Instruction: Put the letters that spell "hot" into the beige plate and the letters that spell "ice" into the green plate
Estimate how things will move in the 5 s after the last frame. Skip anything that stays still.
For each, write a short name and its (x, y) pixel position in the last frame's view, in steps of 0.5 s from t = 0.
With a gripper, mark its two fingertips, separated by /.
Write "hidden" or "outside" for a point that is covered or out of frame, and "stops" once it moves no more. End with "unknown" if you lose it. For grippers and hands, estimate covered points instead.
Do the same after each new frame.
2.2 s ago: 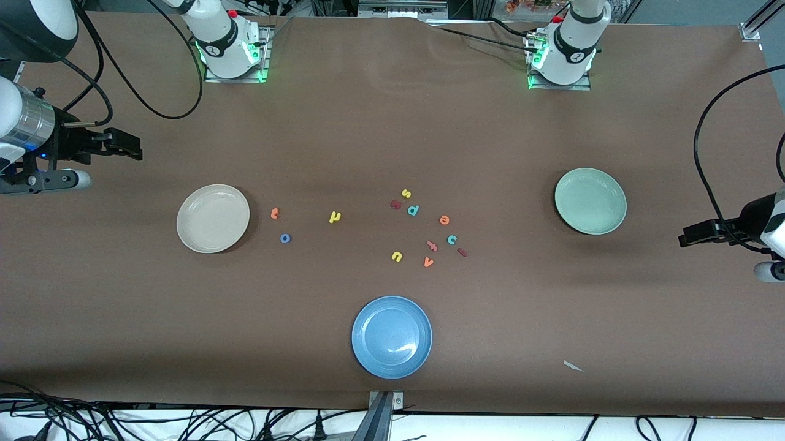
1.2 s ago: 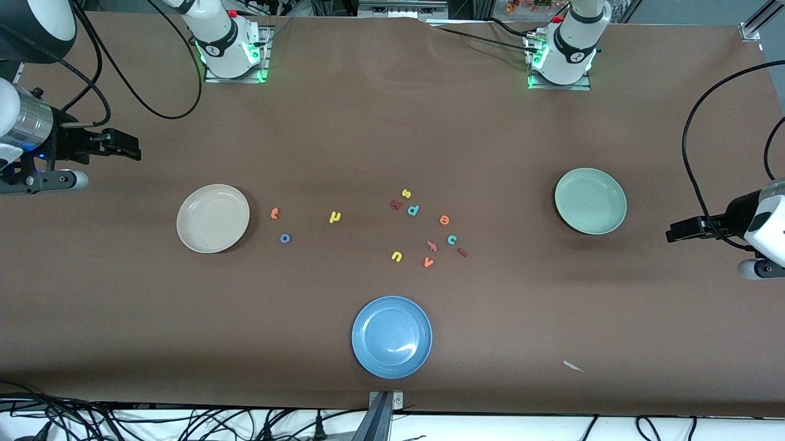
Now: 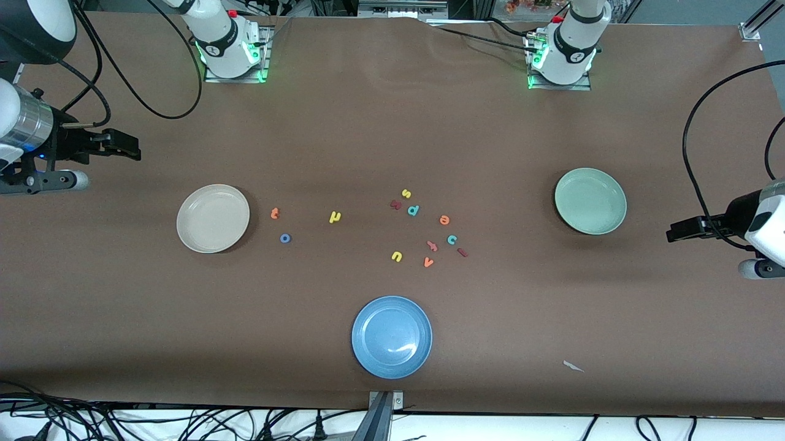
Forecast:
robot's left gripper: (669, 235)/(714, 231) (669, 235)/(714, 231) (679, 236)/(724, 229) (678, 237)/(722, 229) (682, 236)/(726, 227) (643, 235)/(687, 229) (525, 225)/(564, 217) (468, 234)/(499, 221) (443, 223)/(470, 209) (442, 218)/(462, 207) (443, 218)/(457, 209)

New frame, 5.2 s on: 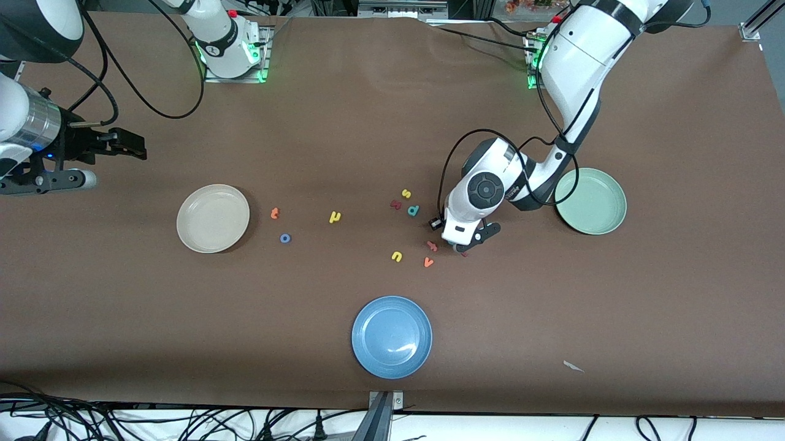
robot's left gripper: (444, 217)/(454, 211) (446, 217)/(453, 213) (503, 219)/(512, 215) (573, 198)/(582, 197) (578, 189)/(588, 187) (565, 207)/(596, 200) (513, 242)/(540, 224) (470, 245)/(490, 221) (470, 256)/(486, 237) (461, 261)/(475, 244) (461, 256)/(470, 244)
robot's right gripper: (97, 160)/(143, 155) (120, 160)/(167, 152) (155, 172)/(199, 162) (196, 196)/(235, 184) (224, 200)/(260, 191) (249, 202)/(282, 199) (259, 212)/(289, 210) (263, 212)/(289, 211) (266, 211)/(289, 210) (274, 211)/(283, 210) (276, 211)/(281, 211)

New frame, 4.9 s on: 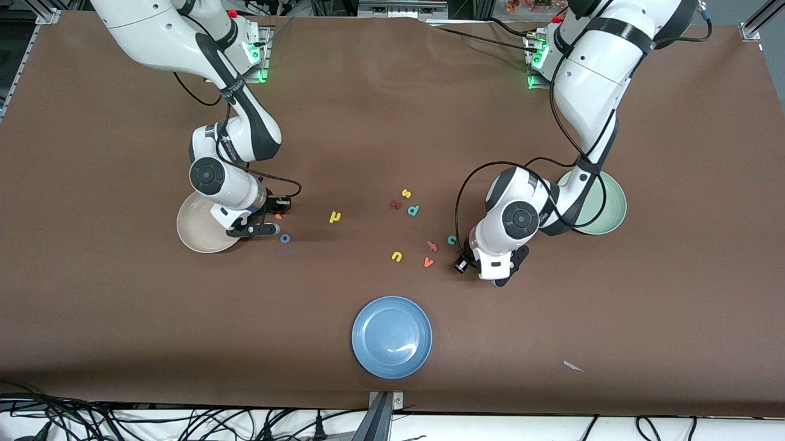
orange letter t: (276, 213) (252, 212) (237, 213) (233, 219) hidden hidden hidden hidden hidden hidden (232, 221)
blue letter o: (286, 238) (286, 238) (286, 238) (286, 238) (286, 238) (286, 238) (286, 238) (286, 238) (279, 236) (238, 228) (220, 225)
robot's left gripper: (461, 257)/(471, 245) (459, 248)/(467, 239) (464, 244)/(466, 242) (515, 231)/(516, 230) (580, 196)/(582, 195) (611, 168)/(613, 167) (603, 170)/(615, 167) (565, 210)/(594, 194) (509, 252)/(530, 228) (459, 250)/(477, 227) (453, 241)/(466, 225)
robot's right gripper: (276, 211)/(282, 211) (257, 203)/(262, 202) (226, 209)/(233, 208) (221, 212)/(241, 208) (247, 216)/(267, 211) (268, 227)/(287, 223) (275, 236)/(295, 233) (279, 236)/(293, 234) (282, 237)/(290, 235) (237, 228)/(247, 226) (206, 221)/(217, 217)

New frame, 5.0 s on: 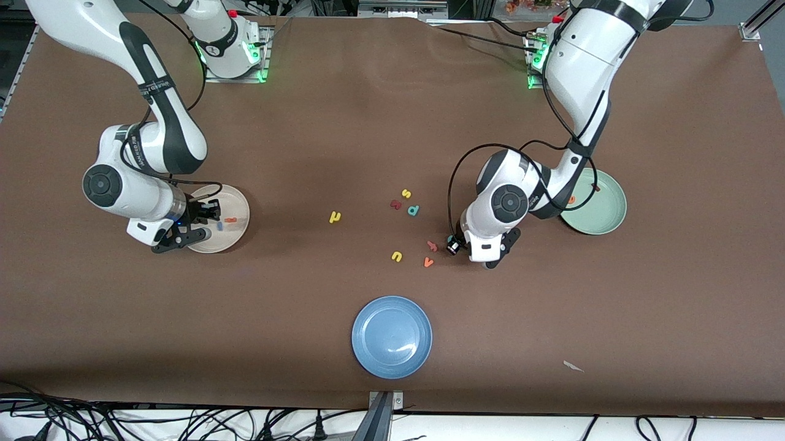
teal letter c: (451, 239) hidden hidden hidden hidden hidden hidden hidden (594, 191) stops
robot's left gripper: (453, 241)/(466, 225) (450, 237)/(460, 225) (455, 235)/(460, 229) (505, 223)/(512, 218) (576, 194)/(585, 190) (604, 180)/(612, 177) (597, 185)/(614, 179) (619, 203)/(656, 191) (641, 220)/(682, 207) (650, 247)/(694, 234) (641, 247)/(687, 236)
robot's right gripper: (206, 221)/(217, 217) (206, 221)/(223, 216) (251, 213)/(269, 211) (300, 209)/(317, 211) (342, 209)/(358, 213) (330, 215)/(346, 219) (328, 215)/(344, 218) (331, 215)/(340, 217) (279, 219)/(288, 219) (228, 210)/(237, 208) (213, 212)/(240, 208)

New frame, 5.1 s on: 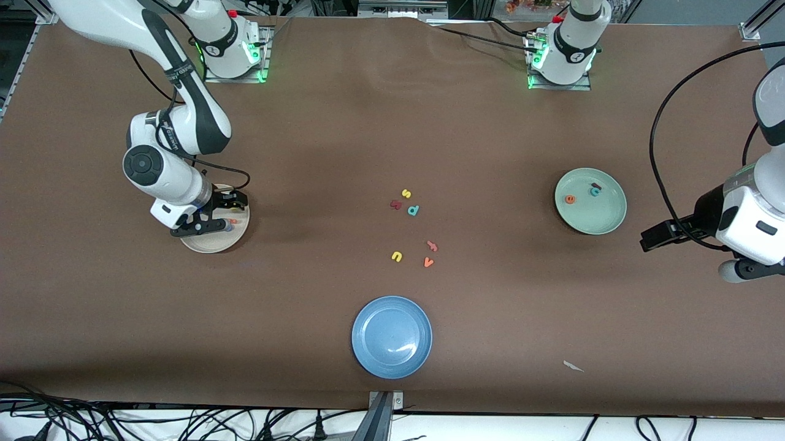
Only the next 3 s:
robot's right gripper: (211, 212)/(241, 207) (181, 197)/(218, 194) (134, 164)/(178, 160) (96, 143)/(144, 140) stops

